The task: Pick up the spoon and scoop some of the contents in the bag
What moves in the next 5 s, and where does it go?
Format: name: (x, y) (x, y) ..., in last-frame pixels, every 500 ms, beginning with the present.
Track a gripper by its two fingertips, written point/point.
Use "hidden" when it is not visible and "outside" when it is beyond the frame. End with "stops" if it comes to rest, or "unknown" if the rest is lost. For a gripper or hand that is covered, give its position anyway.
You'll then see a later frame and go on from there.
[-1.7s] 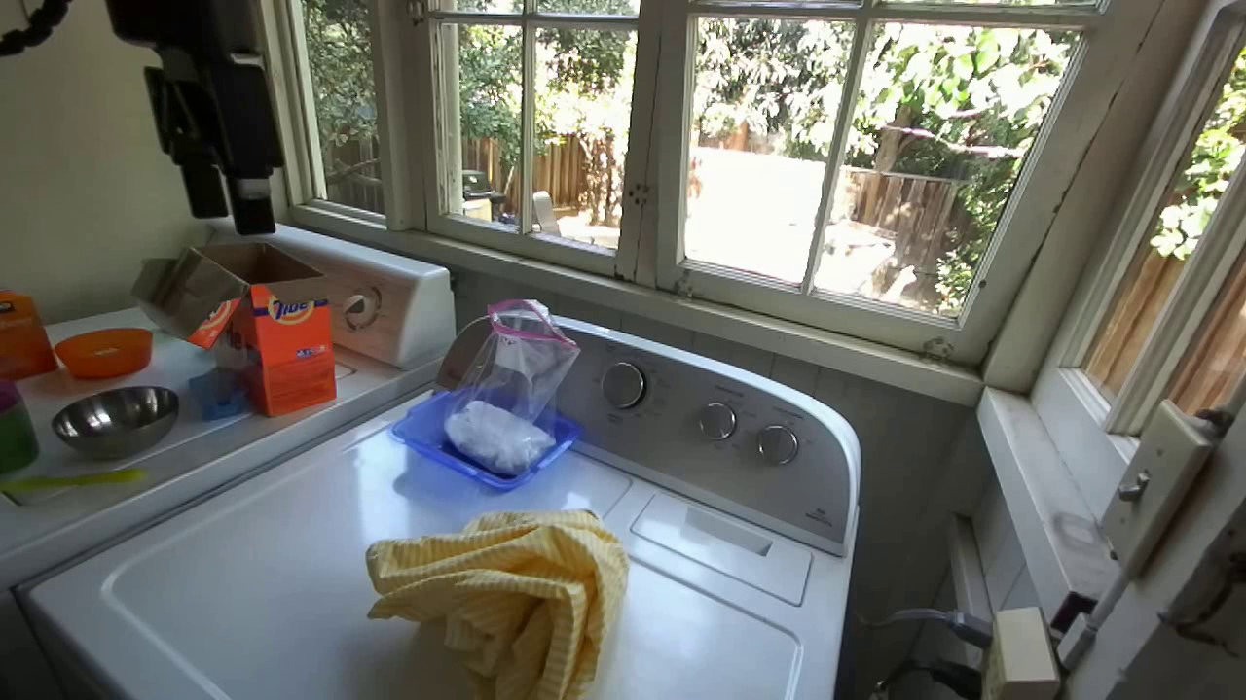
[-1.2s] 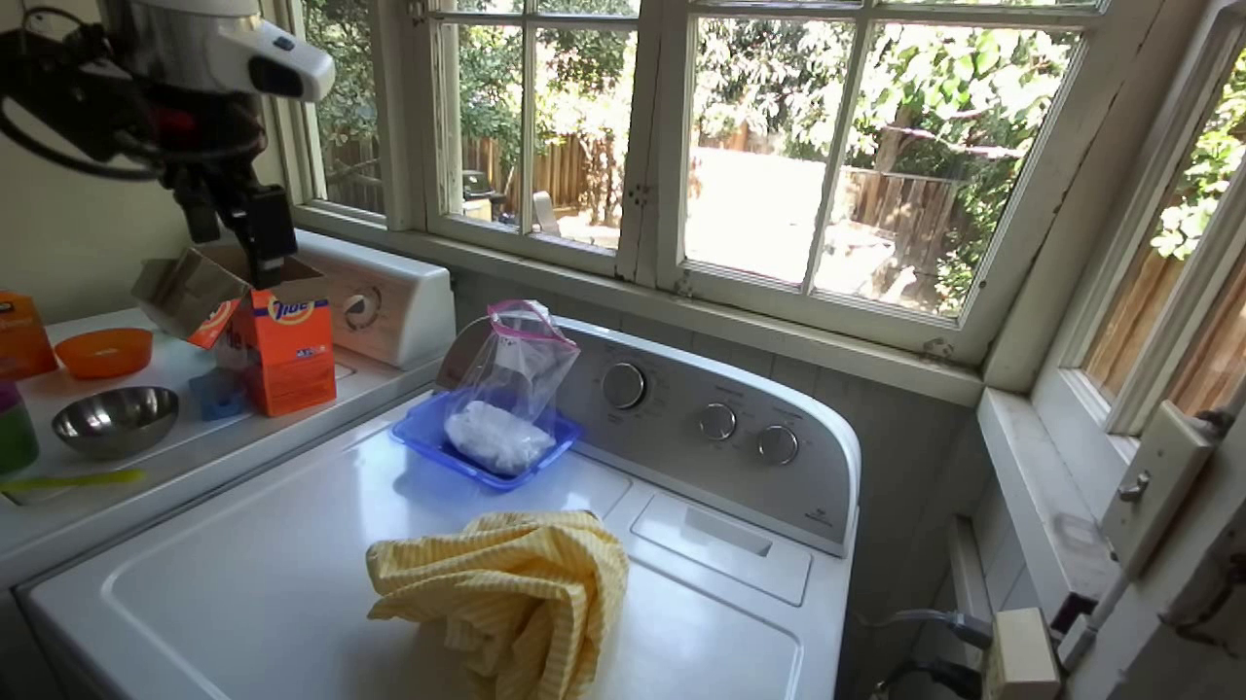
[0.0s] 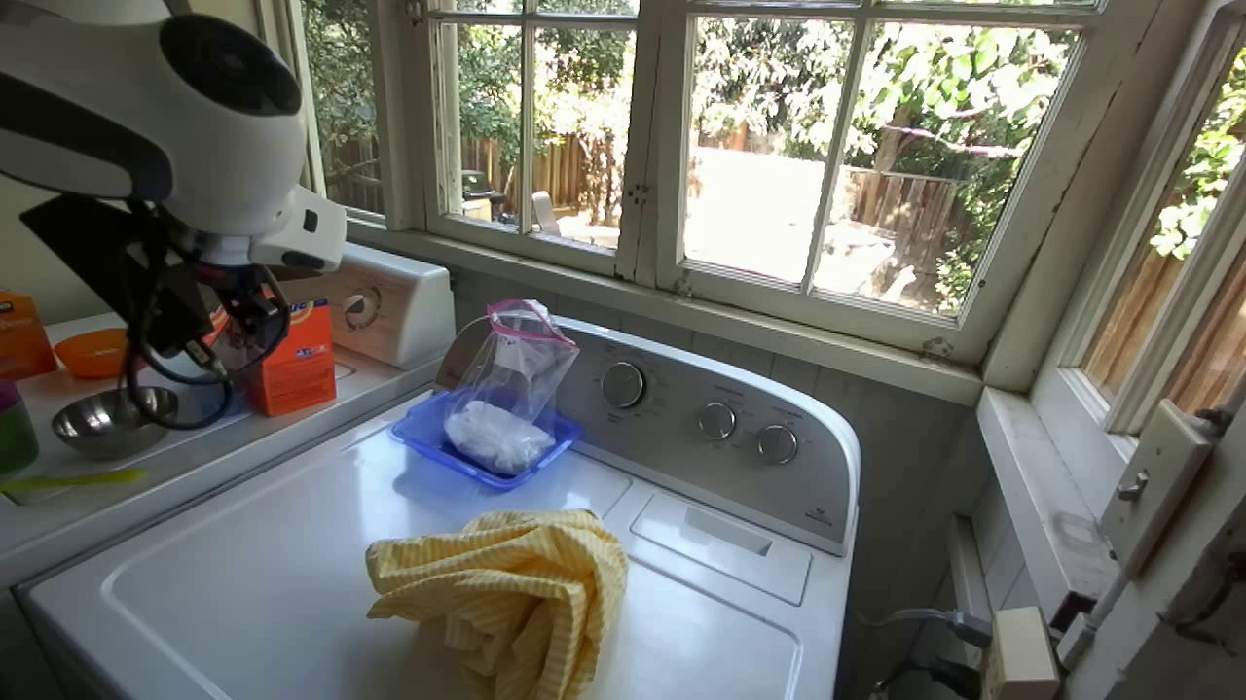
blue plastic scoop: (218, 393) (218, 393) hidden hidden hidden hidden hidden hidden hidden hidden (190, 367)
gripper: (247, 338)/(188, 279) (214, 397)/(161, 338) (215, 417)/(174, 359) (212, 416)/(176, 359) (230, 435)/(196, 383) (240, 423)/(214, 379) (231, 407)/(220, 388) (224, 394)/(222, 390) (191, 371)/(189, 367) (169, 358)/(167, 353) (199, 350)/(197, 346)

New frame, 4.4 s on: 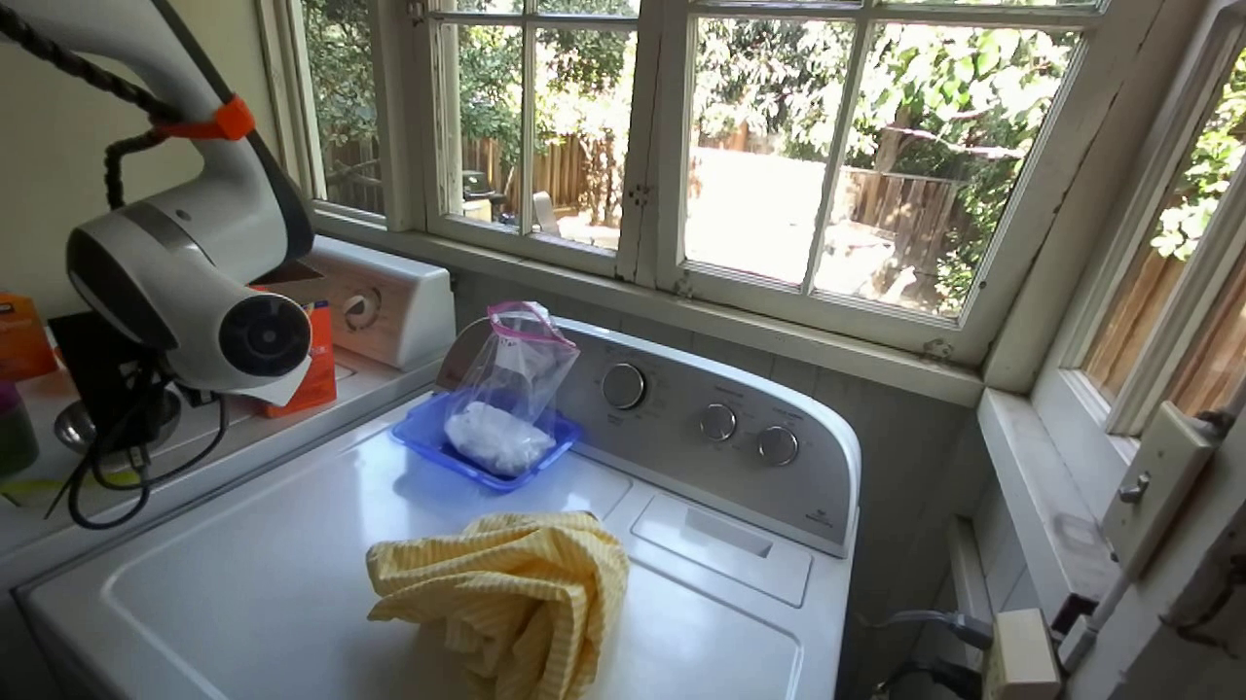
blue plastic scoop: hidden (186, 366) (204, 373) (221, 367) (306, 351) (408, 333) (469, 293) (499, 264) (492, 288) (495, 307) (502, 303)
gripper: (167, 356)/(166, 351) (193, 352)/(191, 348) (202, 348)/(199, 345) (220, 332)/(217, 329) (332, 320)/(328, 319) (428, 295)/(424, 296) (452, 266)/(447, 267) (482, 240)/(478, 242) (473, 268)/(469, 270) (477, 288)/(474, 290) (487, 291)/(484, 293)

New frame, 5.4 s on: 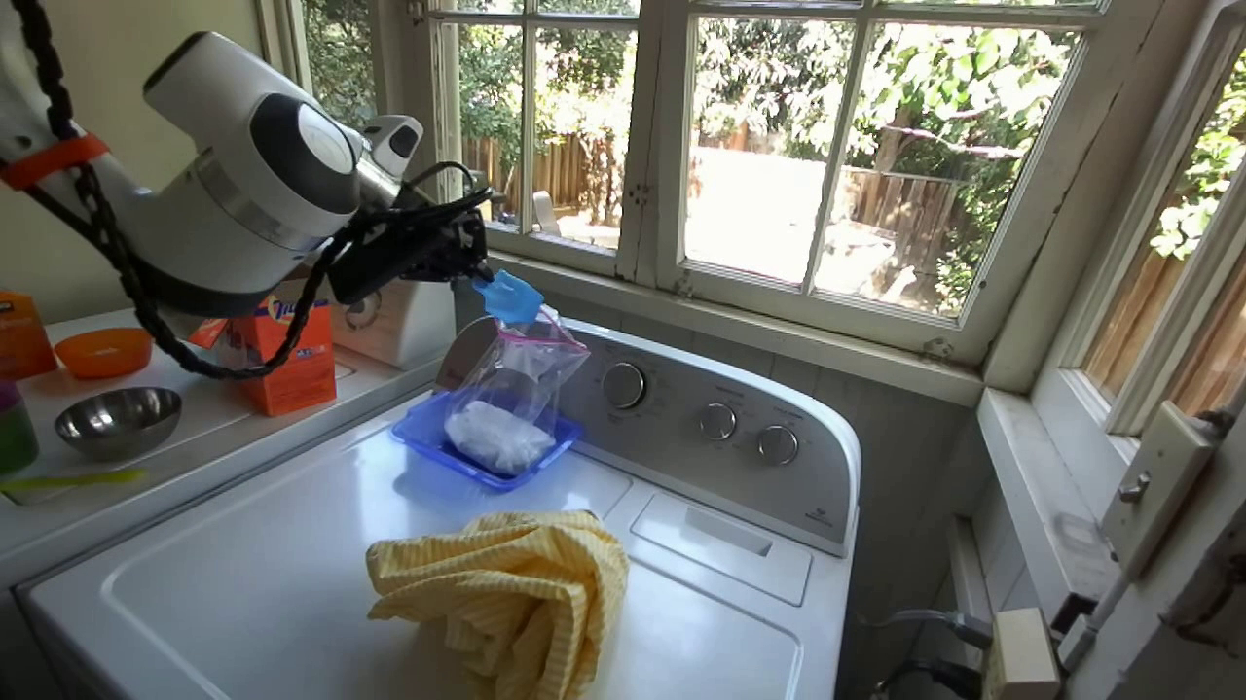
blue plastic scoop: (508, 296) (514, 301) (509, 310) (505, 320) (519, 326) (524, 314) (501, 334) (490, 350) (495, 348) (486, 354) (477, 360)
clear zip bag of white powder: (514, 393) (516, 395) (512, 394) (508, 393) (512, 394) (513, 393) (505, 398) (500, 399) (500, 397) (495, 398) (490, 399)
gripper: (491, 279)/(487, 281) (495, 285)/(492, 287) (500, 300)/(497, 302) (485, 304)/(481, 305) (505, 314)/(502, 316) (513, 289)/(509, 289) (490, 321)/(486, 322) (466, 330)/(462, 331) (490, 321)/(485, 322) (486, 334)/(482, 335) (438, 362)/(433, 362)

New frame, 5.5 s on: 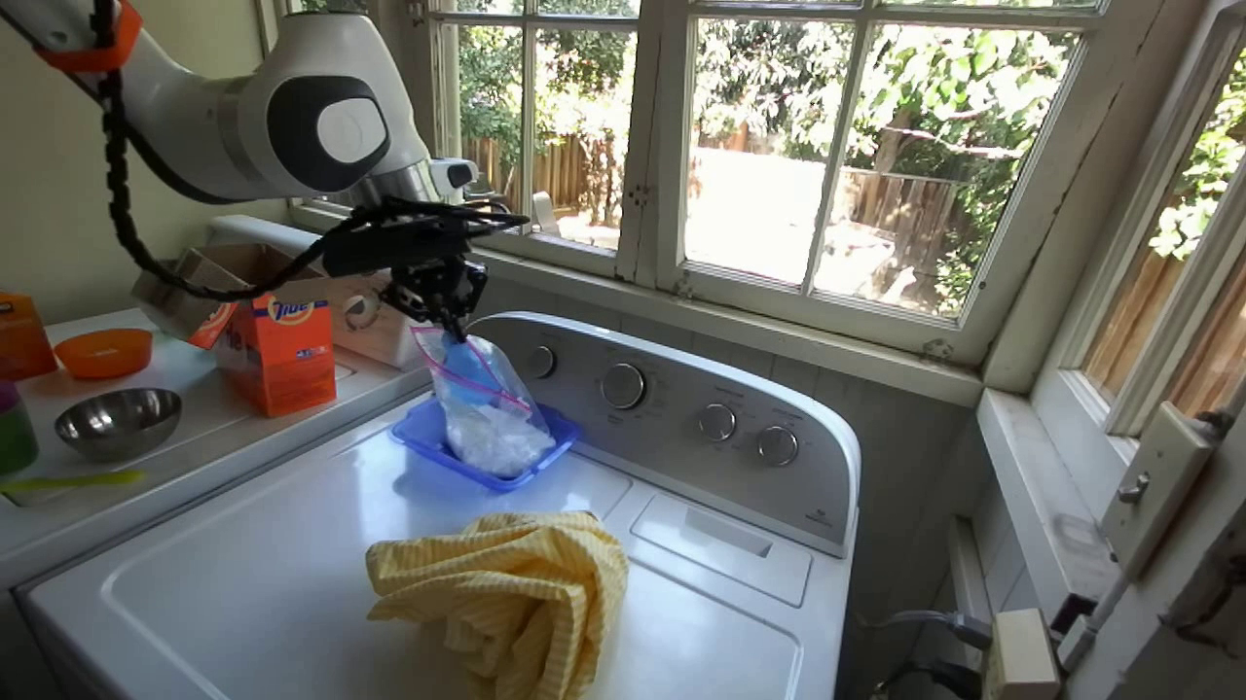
blue plastic scoop: (469, 366) (477, 380) (483, 386) (490, 388) (494, 393) (497, 399) (500, 408) (503, 416) (497, 418) (484, 414) (512, 407)
clear zip bag of white powder: (485, 401) (488, 412) (491, 415) (495, 417) (495, 418) (495, 419) (496, 423) (498, 426) (497, 427) (495, 426) (500, 416)
gripper: (463, 340)/(458, 341) (463, 358)/(459, 360) (459, 364)/(455, 366) (470, 367)/(467, 369) (468, 384)/(465, 386) (478, 380)/(474, 383) (479, 395)/(476, 397) (481, 410)/(477, 411) (474, 407)/(470, 407) (457, 406)/(453, 405) (499, 399)/(496, 398)

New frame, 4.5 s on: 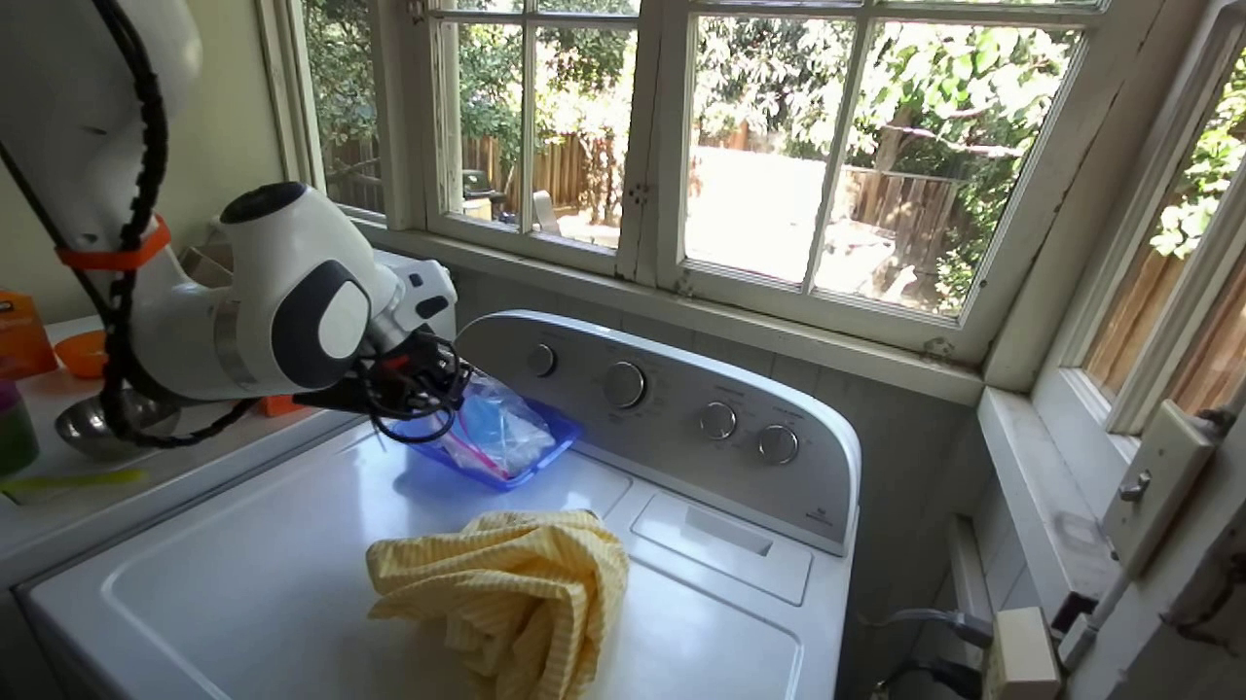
blue plastic scoop: (483, 414) (514, 407) (504, 403) (490, 397) (481, 390) (487, 381) (486, 371) (482, 357) (481, 339) (479, 322) (460, 334)
clear zip bag of white powder: (495, 426) (500, 415) (496, 414) (495, 412) (495, 412) (496, 410) (496, 407) (498, 403) stops
gripper: (459, 406)/(455, 405) (501, 399)/(498, 398) (483, 395)/(480, 393) (479, 391)/(476, 389) (464, 376)/(462, 373) (461, 369)/(458, 366) (475, 359)/(473, 355) (460, 365)/(458, 361) (463, 357)/(461, 353) (461, 313)/(459, 309) (437, 324)/(435, 320)

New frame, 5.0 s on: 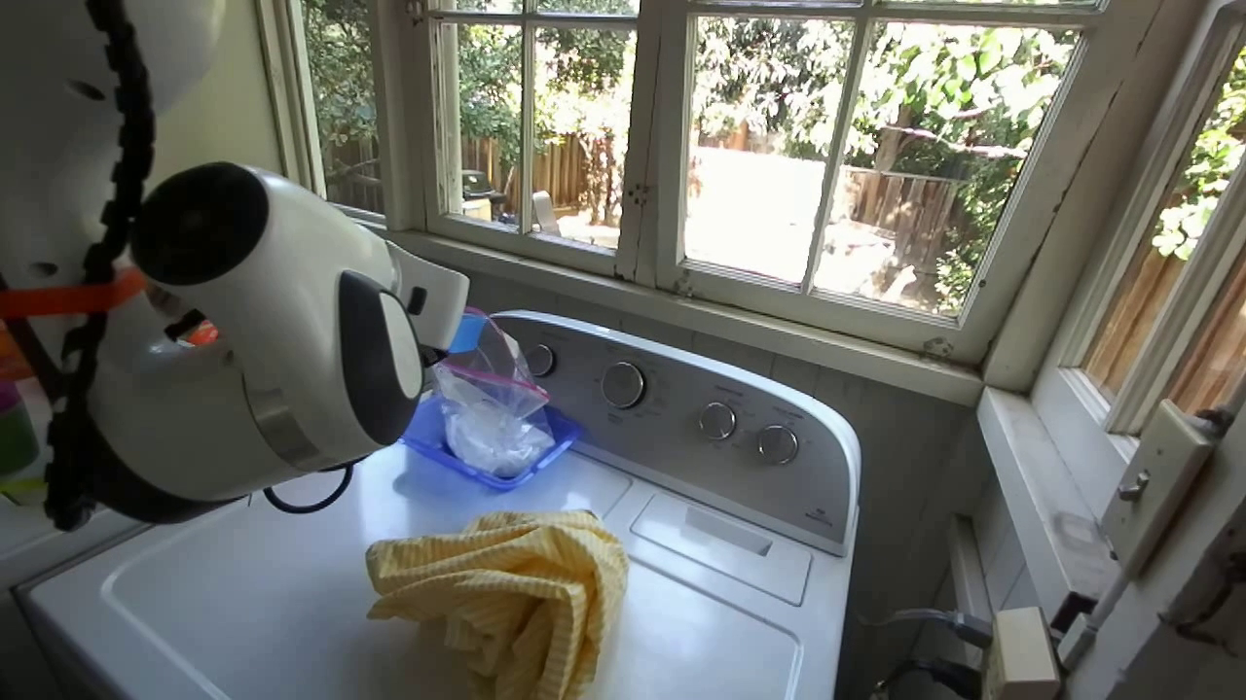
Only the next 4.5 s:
blue plastic scoop: (460, 334) (449, 335) (415, 321) hidden hidden hidden (259, 264) (269, 326) (283, 380) hidden
gripper: (437, 324)/(435, 320) (427, 324)/(424, 320) (386, 310)/(383, 305) (313, 242)/(309, 237) (294, 207)/(290, 202) (247, 190)/(243, 184) (223, 328)/(219, 323) (225, 350)/(220, 345) (258, 400)/(253, 396) (283, 436)/(277, 433)

